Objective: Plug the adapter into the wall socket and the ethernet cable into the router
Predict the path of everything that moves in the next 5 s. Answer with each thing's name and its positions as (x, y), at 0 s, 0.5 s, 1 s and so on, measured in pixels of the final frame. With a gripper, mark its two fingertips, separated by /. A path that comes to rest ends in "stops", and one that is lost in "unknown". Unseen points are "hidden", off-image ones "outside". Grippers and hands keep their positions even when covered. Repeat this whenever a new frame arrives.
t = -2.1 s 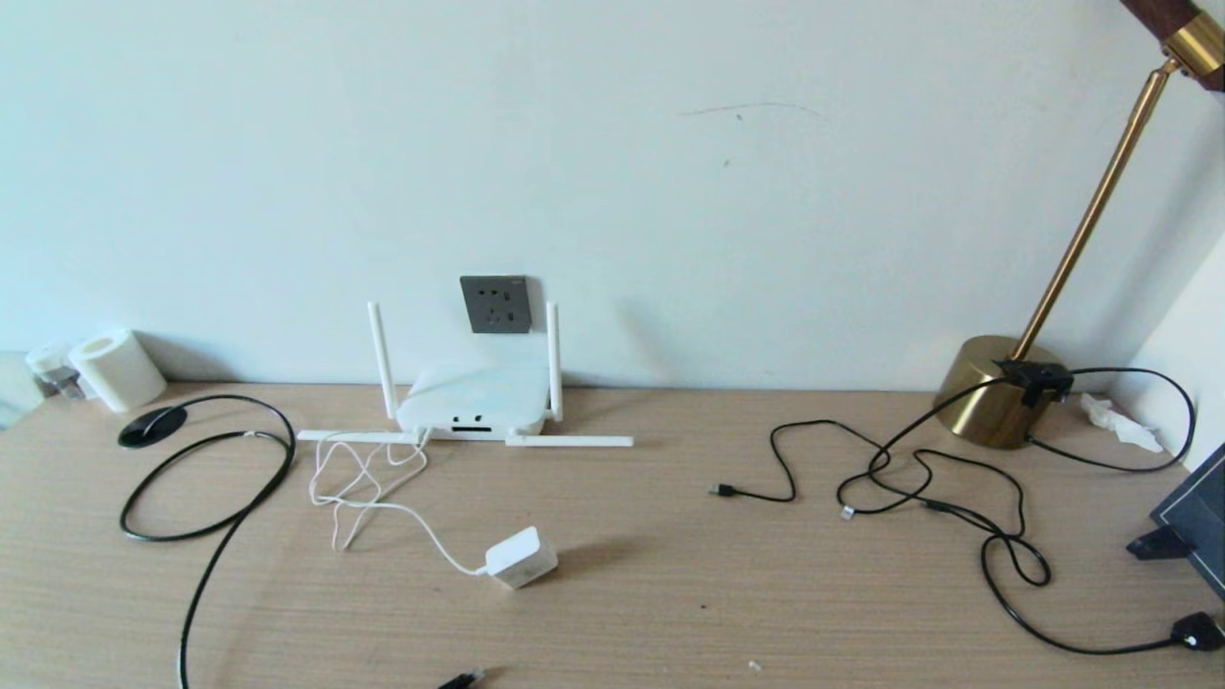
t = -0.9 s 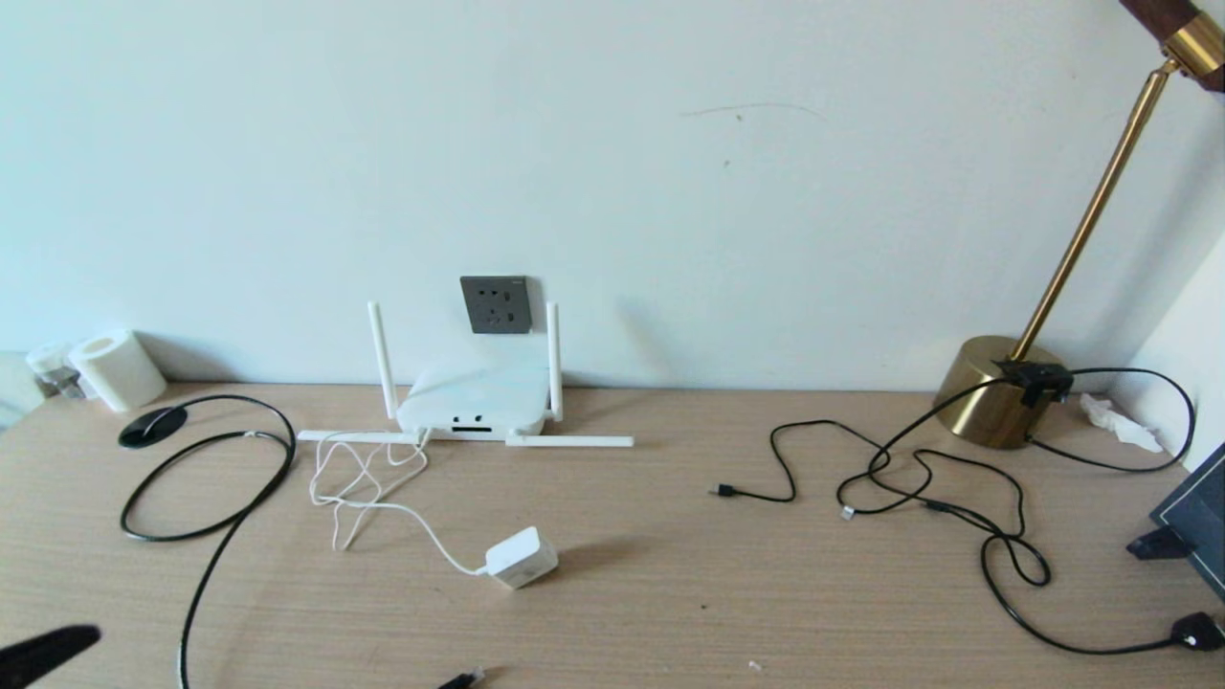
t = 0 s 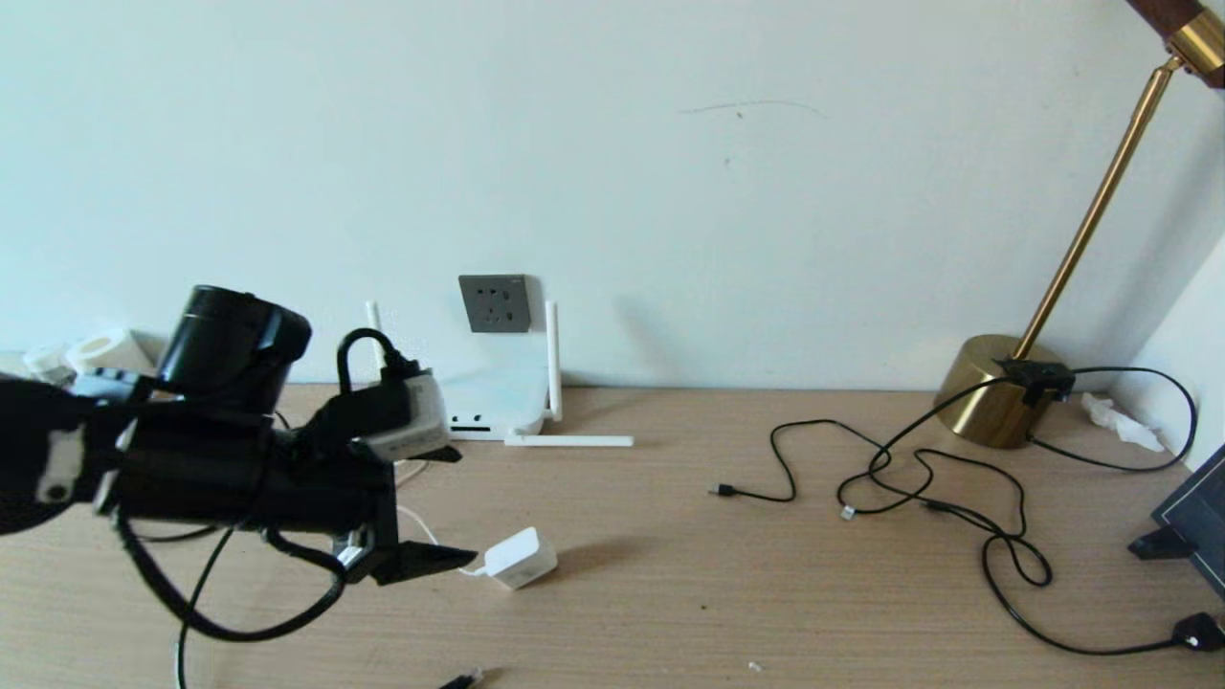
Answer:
white power adapter: (521, 559) (521, 559) (521, 559) (521, 559) (521, 559) (521, 559) (519, 560) (503, 559) (464, 531) (411, 455) (436, 401)
robot's left gripper: (450, 452)/(469, 547) (494, 484)/(504, 583) (512, 505)/(521, 602) (513, 508)/(526, 601) (522, 503)/(535, 594) (525, 509)/(537, 592) (526, 538)/(530, 562) (520, 544)/(523, 570) (447, 519)/(461, 547) (394, 434)/(416, 430) (428, 384)/(453, 380)

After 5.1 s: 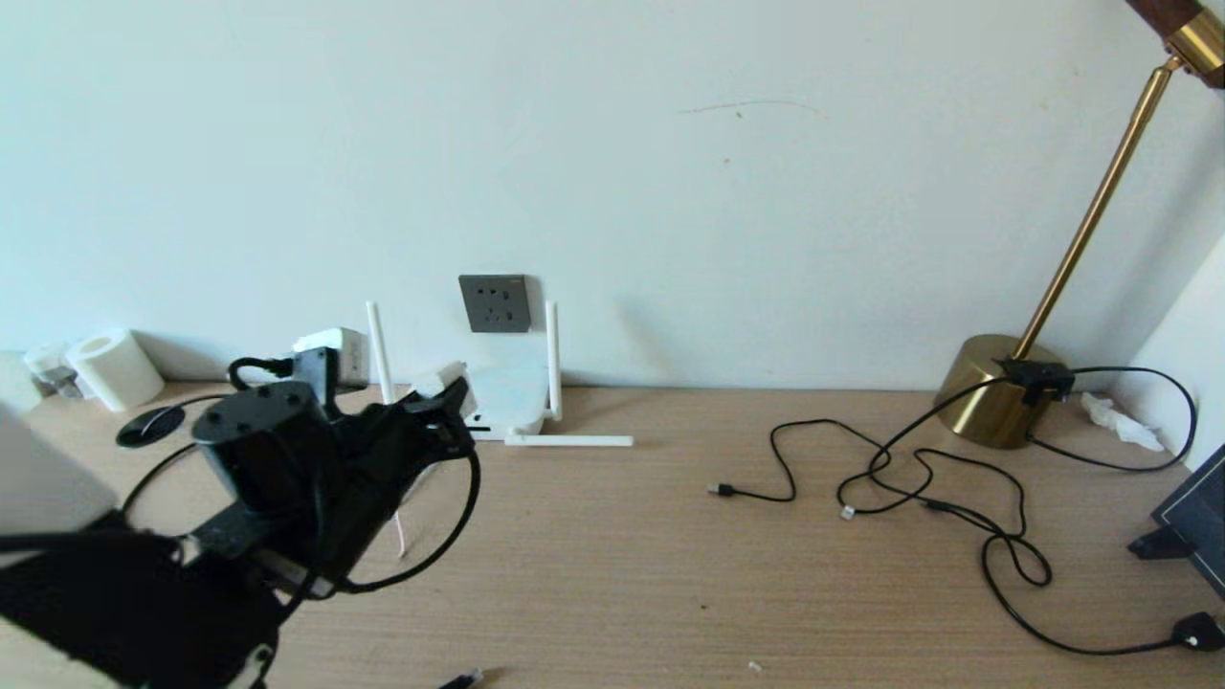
white power adapter: (440, 394) (451, 370) (465, 345) (469, 324) (471, 319) (472, 316) (475, 314) stops
robot's left gripper: (431, 381)/(455, 378) (446, 366)/(468, 364) (465, 340)/(486, 341) (467, 315)/(488, 315) (467, 312)/(489, 313) (472, 312)/(493, 313) (475, 309)/(496, 310) (474, 308)/(495, 309) (472, 307)/(492, 308) (471, 302)/(492, 303) (468, 297)/(489, 298)

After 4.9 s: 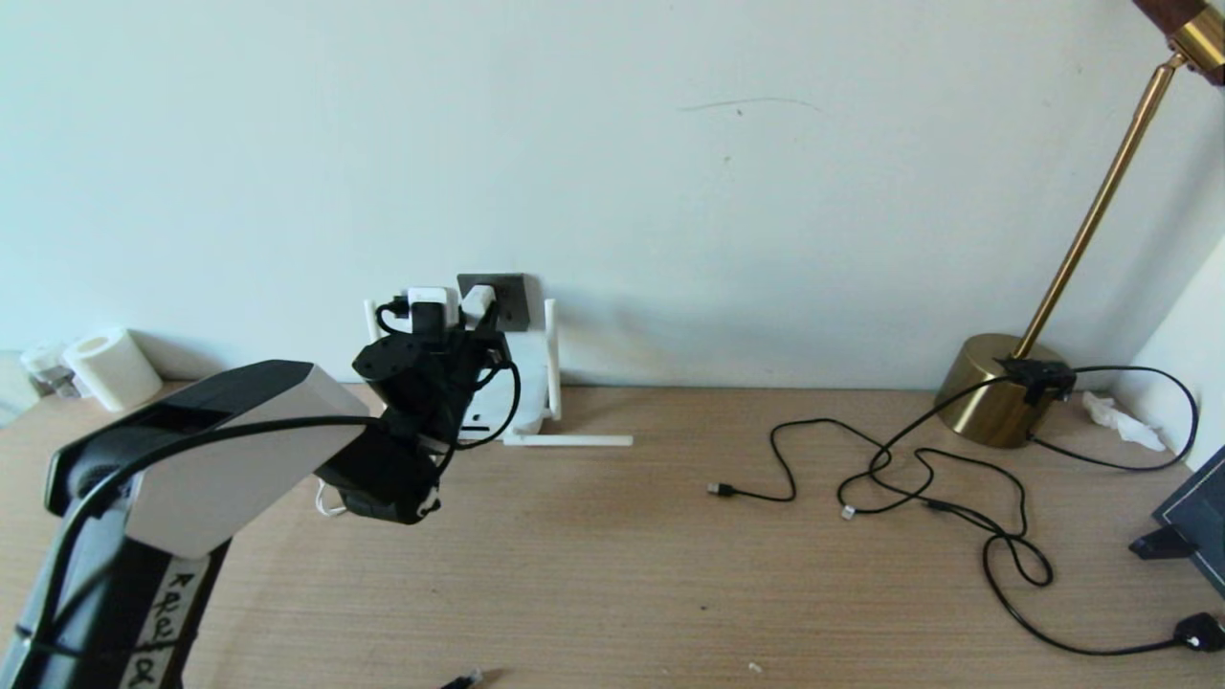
robot's left gripper: (469, 299)/(490, 300) (466, 296)/(486, 296) (466, 296)/(486, 296) (466, 295)/(486, 295) (466, 295)/(487, 296) (466, 295)/(487, 296) (445, 284)/(500, 285) (452, 266)/(525, 270) (305, 171)/(420, 171) (180, 155)/(325, 154) (88, 165)/(245, 159)

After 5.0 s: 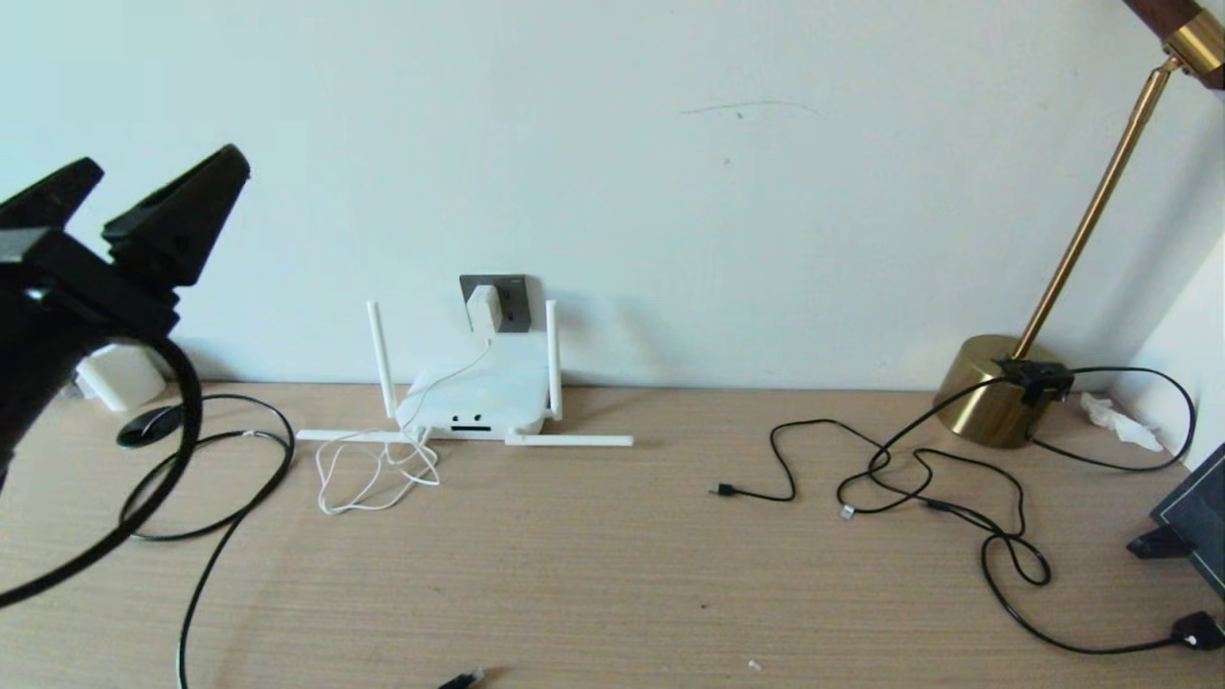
robot's left gripper: (88, 165)/(245, 159) (37, 263)/(112, 257) outside (42, 462)/(47, 463) outside (315, 641)/outside (385, 590)/outside (410, 589)/outside (422, 601)/outside (421, 609)/outside (425, 612)/outside

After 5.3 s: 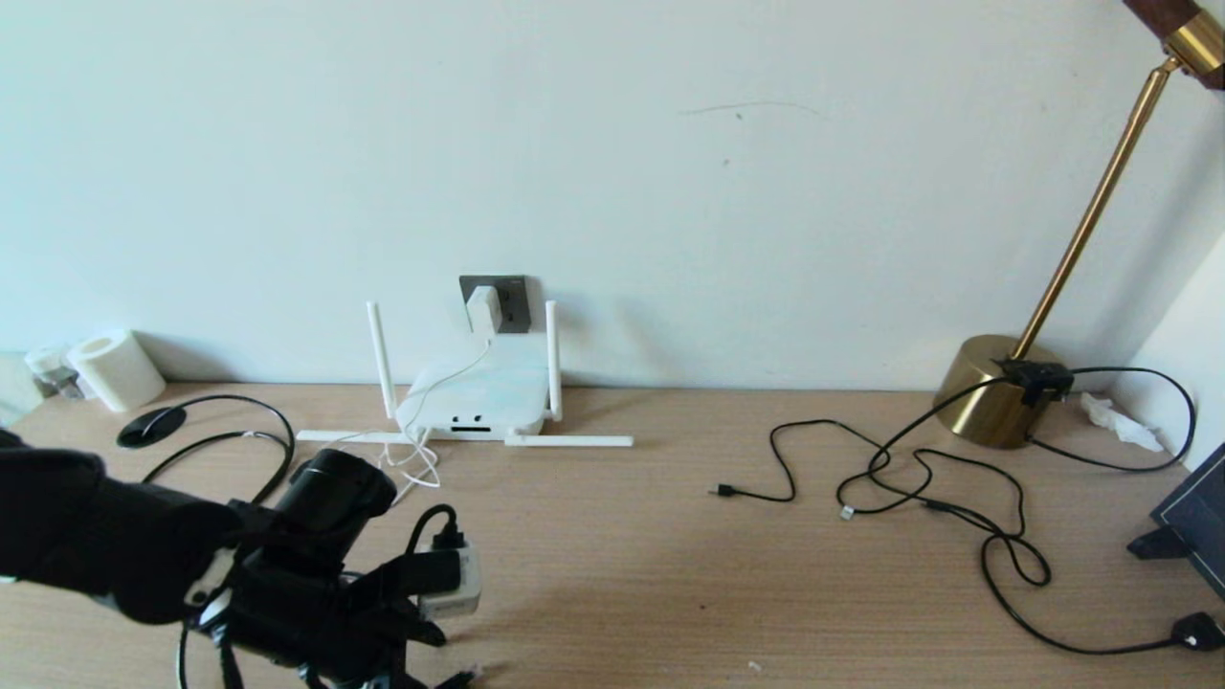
black ethernet cable plug: (461, 679) (470, 616) (509, 477) (557, 373) hidden hidden hidden hidden hidden hidden hidden
robot's left gripper: (428, 639)/outside (422, 657)/(422, 661) (483, 444)/(484, 449) (547, 360)/(548, 365) (659, 332)/(661, 339) (713, 309)/(714, 316) (789, 326)/(790, 333) (862, 362)/(862, 369) (903, 370)/(903, 377) (929, 388)/(929, 395) (935, 388)/(935, 396)
robot's right gripper: outside outside outside outside outside (1209, 442)/(1207, 442) (1118, 397)/(1088, 403) (1077, 397)/(1034, 395) (1030, 399)/(1001, 395) (1017, 399)/(990, 395) (1012, 402)/(990, 397)

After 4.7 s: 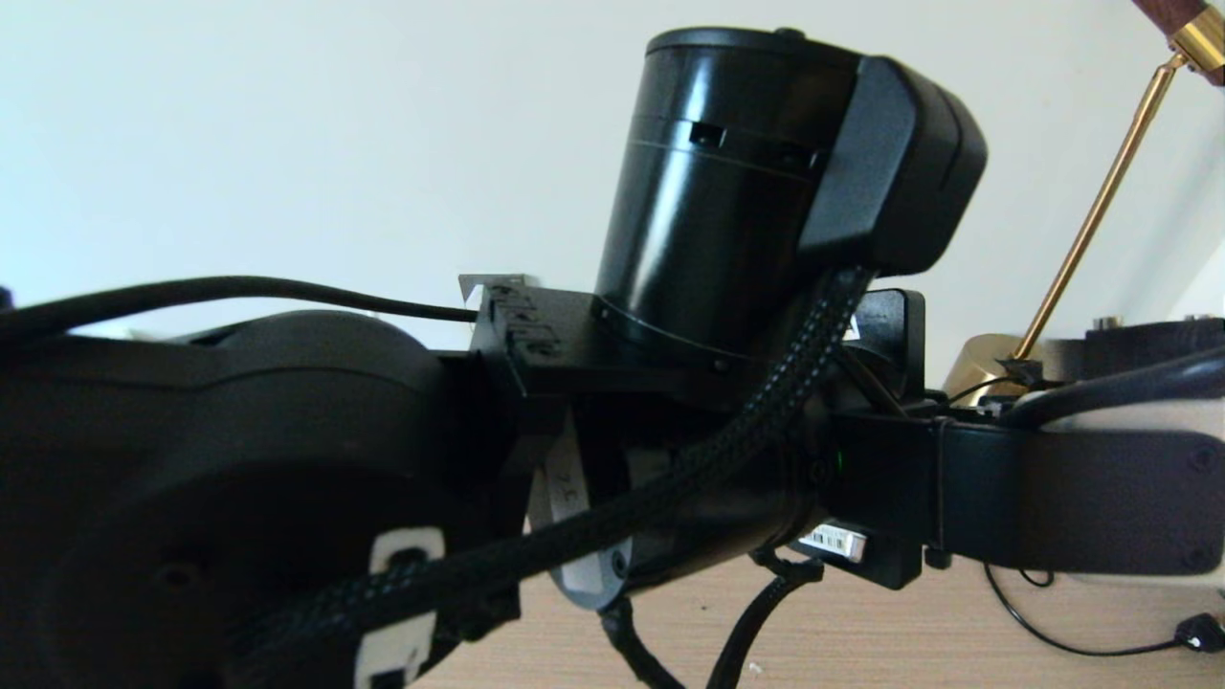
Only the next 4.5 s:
black ethernet cable plug: hidden hidden (1003, 422) (1024, 417) (1013, 408) (1047, 379) (1043, 379) (1073, 396) stops
robot's left gripper: (933, 387)/(933, 394) (939, 390)/(939, 398) (957, 406)/(957, 414) (968, 372)/(965, 452) (971, 298)/(956, 466) (1041, 235)/(1010, 462) (1118, 215)/(1057, 487) (1103, 212)/(1042, 489) (1095, 214)/(1036, 488) (1085, 279)/(1042, 469)
robot's right gripper: (1016, 400)/(990, 395) (1006, 404)/(992, 401) (1000, 404)/(998, 403) (1005, 405)/(1003, 405) (1045, 386)/(1041, 392) (1086, 343)/(1076, 361) (1087, 344)/(1077, 363) (1130, 363)/(1118, 384) (1130, 363)/(1117, 384) (1117, 365)/(1105, 385)

